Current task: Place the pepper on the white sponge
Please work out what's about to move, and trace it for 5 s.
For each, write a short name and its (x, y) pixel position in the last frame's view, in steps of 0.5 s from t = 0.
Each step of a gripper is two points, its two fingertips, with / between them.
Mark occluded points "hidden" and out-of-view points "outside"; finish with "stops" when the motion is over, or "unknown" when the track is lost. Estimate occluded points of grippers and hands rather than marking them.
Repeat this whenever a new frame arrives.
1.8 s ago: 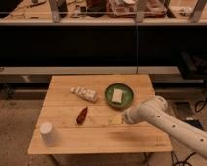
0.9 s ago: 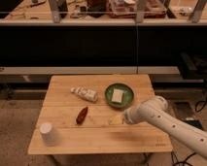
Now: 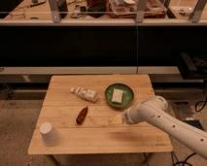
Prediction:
robot's right gripper: (129, 118)/(110, 122) (125, 115)/(107, 122) (105, 118)/(88, 132) (102, 119)/(86, 134) (98, 116)/(82, 132) (94, 116)/(78, 130) (89, 113)/(73, 128) (88, 112)/(72, 126) (86, 112)/(70, 126) (86, 111)/(70, 124) (85, 112)/(70, 123)

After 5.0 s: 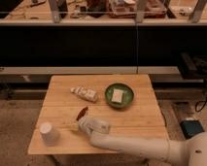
dark red pepper: (82, 115) (79, 115) (75, 114) (73, 113) (74, 114) (75, 114) (75, 114) (75, 114) (68, 114) (66, 114) (76, 115)
robot's right gripper: (85, 112)/(70, 123) (79, 115)/(73, 120) (78, 116)/(72, 121) (82, 114)/(70, 124) (85, 113)/(69, 126) (89, 112)/(72, 125) (86, 111)/(69, 123) (79, 114)/(65, 125) (74, 118)/(71, 121) (74, 118)/(71, 120) (78, 117)/(75, 119)

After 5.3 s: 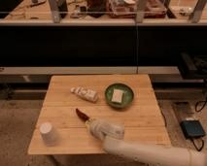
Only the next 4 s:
dark red pepper: (82, 116) (91, 108) (100, 100) (103, 91) (110, 88) (117, 84) (122, 79) (122, 79) (126, 94)
robot's right gripper: (89, 119)/(87, 121) (104, 118)/(101, 119) (108, 107)/(106, 108) (109, 95)/(107, 97) (116, 93)/(113, 95) (122, 90)/(120, 91) (128, 84)/(124, 86) (132, 83)/(121, 88) (133, 82)/(121, 89)

